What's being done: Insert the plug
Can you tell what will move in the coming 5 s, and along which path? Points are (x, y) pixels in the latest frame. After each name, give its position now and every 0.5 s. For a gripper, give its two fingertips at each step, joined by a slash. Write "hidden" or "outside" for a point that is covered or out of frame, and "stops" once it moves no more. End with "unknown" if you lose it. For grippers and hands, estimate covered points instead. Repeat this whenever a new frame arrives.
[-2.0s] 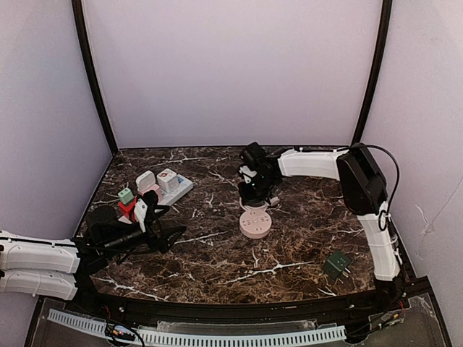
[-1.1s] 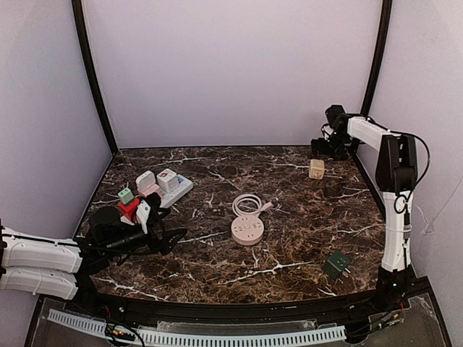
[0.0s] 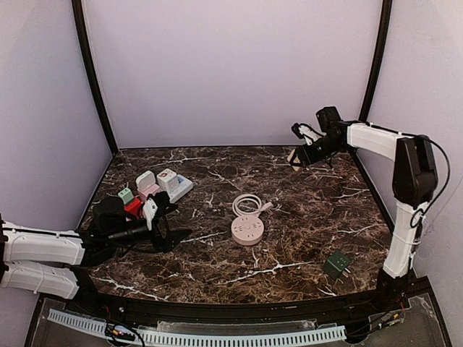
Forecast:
beige cube plug adapter: (296, 160) (252, 184) (229, 194) (225, 193) (223, 194) (221, 198) (219, 201) (221, 206) (224, 211) (235, 213) (235, 218)
robot's left gripper: (177, 205)/(191, 230) (200, 170)/(202, 206) (215, 184)/(217, 213) (215, 184)/(216, 207) (212, 187)/(214, 209) (211, 187)/(213, 210) (209, 191)/(211, 215) (214, 185)/(217, 207) (220, 205)/(223, 223) (232, 201)/(236, 217) (233, 209)/(235, 225)
robot's right gripper: (291, 163)/(301, 159) (240, 205)/(235, 186) (224, 210)/(220, 188) (220, 208)/(216, 186) (218, 210)/(214, 188) (222, 217)/(220, 187) (225, 213)/(222, 192) (224, 209)/(221, 188) (253, 190)/(257, 168) (257, 209)/(262, 192) (258, 210)/(263, 193)

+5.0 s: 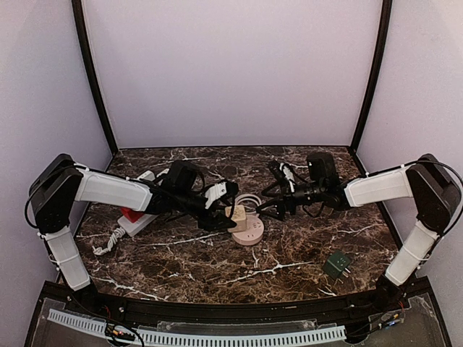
round pink power socket: (247, 229) (248, 229) (252, 226) (253, 225) (257, 223) (259, 224) (260, 224) (261, 225) (264, 227) (266, 229) (262, 229)
beige cube plug adapter: (235, 218) (238, 218) (243, 215) (245, 214) (247, 212) (250, 211) (252, 212) (254, 213) (256, 214) (257, 216) (253, 218)
robot's left gripper: (232, 209)/(235, 224) (233, 209)/(235, 225) (239, 208)/(239, 224) (238, 210)/(238, 226) (241, 205)/(241, 221) (244, 204)/(244, 218) (247, 207)/(246, 222) (229, 209)/(230, 223) (229, 200)/(228, 219) (236, 203)/(237, 221) (242, 211)/(243, 229)
robot's right gripper: (258, 210)/(263, 193) (258, 210)/(263, 194) (257, 211)/(263, 198) (250, 224)/(252, 205) (247, 221)/(246, 206) (251, 218)/(250, 205) (254, 221)/(254, 208) (253, 218)/(253, 206) (258, 222)/(257, 208) (259, 222)/(258, 209) (257, 226)/(255, 212)

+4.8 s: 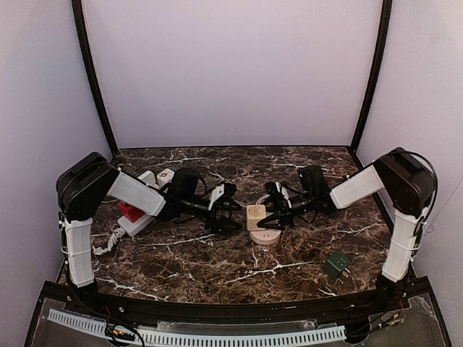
round pink power socket: (265, 229) (258, 228) (254, 226) stops
beige cube plug adapter: (256, 218) (250, 218) (245, 217) stops
dark green cube plug adapter: (337, 265) (337, 265) (337, 265) (337, 265) (337, 265) (337, 265) (318, 251) (252, 181) (240, 169) stops
robot's left gripper: (240, 208)/(241, 227) (242, 212)/(243, 228) (238, 212)/(238, 226) (235, 212)/(236, 227) (220, 209)/(223, 234) (211, 212)/(214, 243) (210, 209)/(213, 241) (216, 182)/(215, 217) (226, 164)/(227, 193) (231, 162)/(234, 188) (232, 164)/(235, 186)
robot's right gripper: (259, 225)/(257, 212) (252, 229)/(250, 215) (247, 225)/(245, 212) (256, 201)/(265, 184) (305, 229)/(333, 225) (322, 271)/(351, 263) (314, 260)/(328, 255) (253, 197)/(250, 178) (241, 186)/(237, 165) (238, 186)/(236, 165) (238, 193)/(235, 161)

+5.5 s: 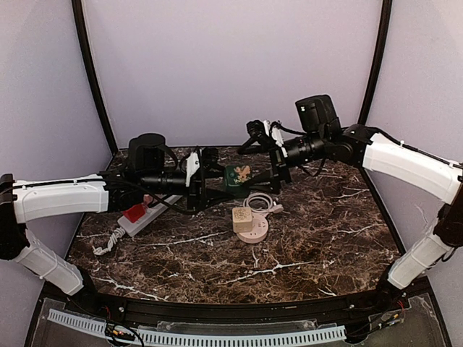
round pink power socket: (252, 227) (252, 227) (252, 227) (252, 227) (252, 227) (251, 227) (247, 227) (234, 229) (226, 229) (221, 230) (214, 222)
beige cube plug adapter: (242, 219) (242, 219) (242, 219) (242, 219) (242, 219) (242, 219) (237, 219) (224, 220) (216, 220) (211, 220) (204, 212)
dark green cube plug adapter: (238, 181) (240, 183) (257, 201) (266, 211) (268, 212) (265, 213) (259, 214) (245, 215) (235, 216) (230, 219) (223, 213)
robot's left gripper: (231, 174)/(234, 196) (231, 177)/(234, 197) (229, 195)/(234, 220) (236, 208)/(239, 231) (241, 214)/(242, 227) (240, 214)/(241, 228) (233, 213)/(234, 228) (219, 216)/(219, 231) (219, 210)/(219, 230) (226, 207)/(227, 226) (176, 151)/(190, 170)
robot's right gripper: (242, 187)/(238, 153) (237, 191)/(234, 175) (267, 196)/(264, 184) (266, 213)/(263, 201) (269, 216)/(266, 205) (265, 218)/(262, 207) (257, 220)/(254, 208) (242, 224)/(239, 212) (235, 230)/(233, 217) (232, 230)/(230, 218) (219, 215)/(222, 203)

